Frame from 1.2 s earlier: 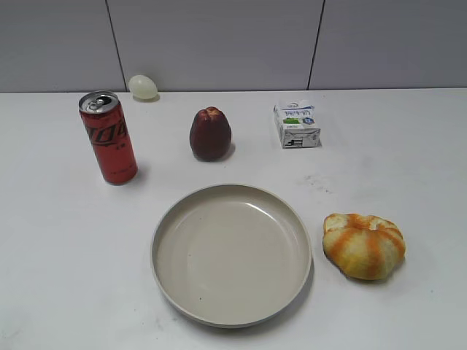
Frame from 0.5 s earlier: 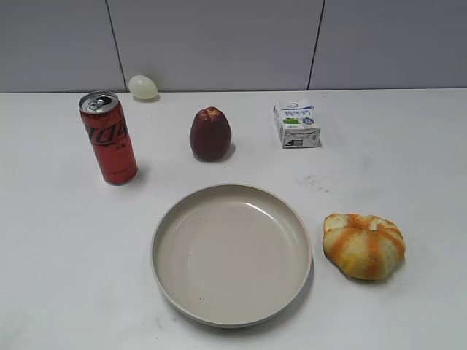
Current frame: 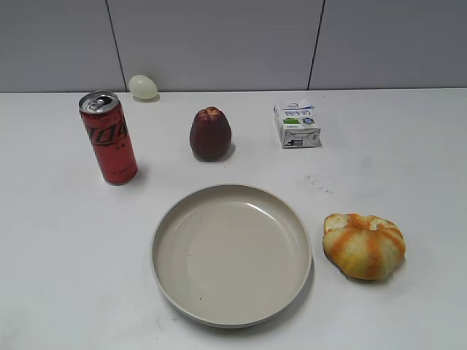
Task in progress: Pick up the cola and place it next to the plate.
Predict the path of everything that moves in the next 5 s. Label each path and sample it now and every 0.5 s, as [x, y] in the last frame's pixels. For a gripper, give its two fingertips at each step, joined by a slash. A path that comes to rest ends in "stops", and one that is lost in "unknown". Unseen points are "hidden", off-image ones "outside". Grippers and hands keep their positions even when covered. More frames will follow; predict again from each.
red cola can: [109, 138] [109, 138] [109, 138] [109, 138] [109, 138] [114, 133] [199, 100] [219, 120] [223, 149] stops
robot's left gripper: outside outside [4, 53]/[53, 62] [72, 84]/[115, 95] [88, 105]/[127, 116] [94, 112]/[125, 122] [187, 49]/[219, 65] [219, 110]/[247, 127] [215, 114]/[250, 135] [106, 24]/[147, 41] outside

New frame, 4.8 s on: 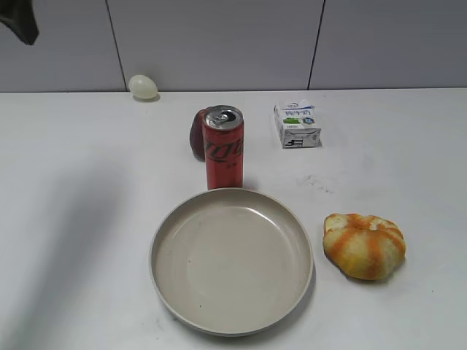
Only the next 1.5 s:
robot's left gripper: outside/[28, 41] outside outside outside

